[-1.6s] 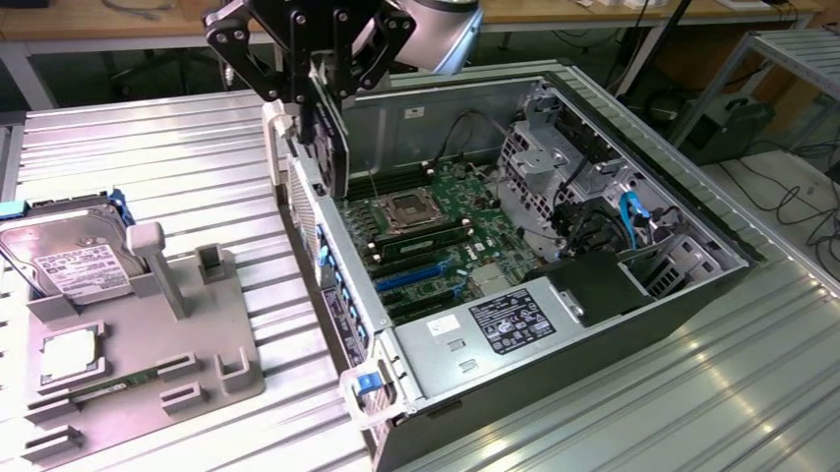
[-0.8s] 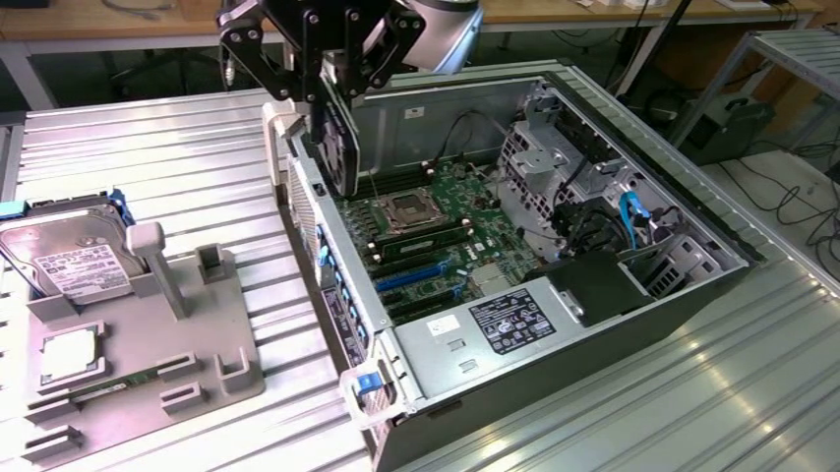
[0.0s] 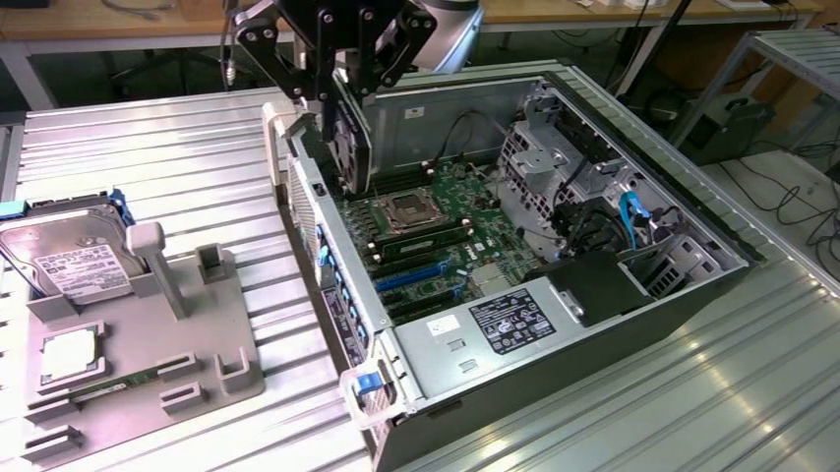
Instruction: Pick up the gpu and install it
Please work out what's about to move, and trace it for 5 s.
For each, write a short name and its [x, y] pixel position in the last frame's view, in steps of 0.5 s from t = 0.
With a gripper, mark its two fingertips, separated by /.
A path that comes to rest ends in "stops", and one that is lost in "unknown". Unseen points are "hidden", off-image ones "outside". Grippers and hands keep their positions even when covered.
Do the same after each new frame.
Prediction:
graphics card with fan: [343, 123] [348, 122] [354, 122] [360, 121] [366, 119] [372, 118] [377, 118] [383, 117] [389, 116] [394, 116] [400, 115]
gripper: [350, 130]/[329, 134] [356, 129]/[334, 133] [361, 128]/[340, 132] [366, 128]/[345, 131] [371, 127]/[351, 130] [376, 126]/[356, 130] [381, 125]/[361, 129] [386, 125]/[366, 128] [391, 124]/[372, 127] [396, 123]/[377, 126] [401, 122]/[381, 126]

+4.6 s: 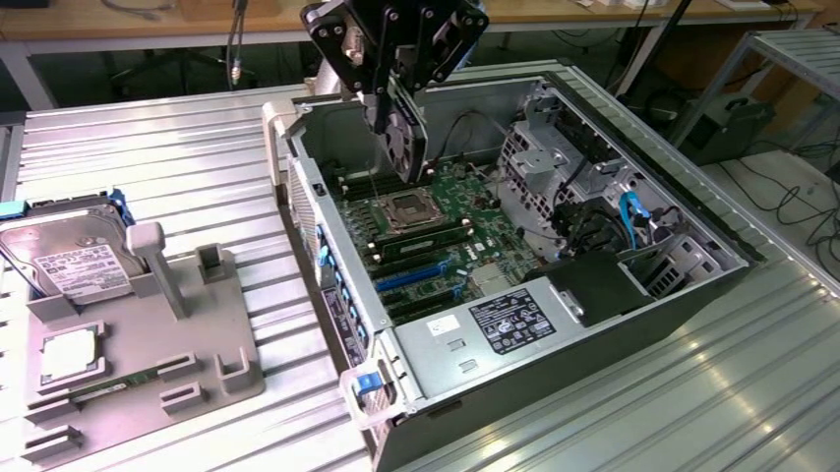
graphics card with fan: [395, 115] [401, 114] [408, 113] [414, 113] [420, 112] [427, 111] [432, 110] [440, 109] [450, 109] [460, 108] [470, 107]
gripper: [397, 123]/[378, 126] [402, 122]/[382, 126] [408, 121]/[388, 125] [415, 120]/[396, 124] [423, 119]/[404, 122] [430, 118]/[411, 121] [436, 117]/[418, 121] [443, 117]/[425, 120] [451, 116]/[434, 119] [460, 115]/[443, 118] [473, 114]/[457, 117]

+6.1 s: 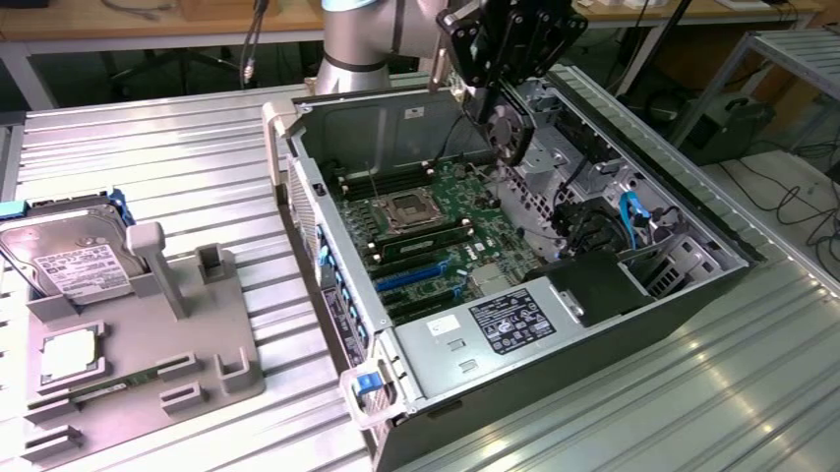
graphics card with fan: [492, 104] [502, 103] [509, 102] stops
gripper: [496, 113]/[480, 116] [507, 112]/[491, 115] [517, 111]/[502, 114] stops

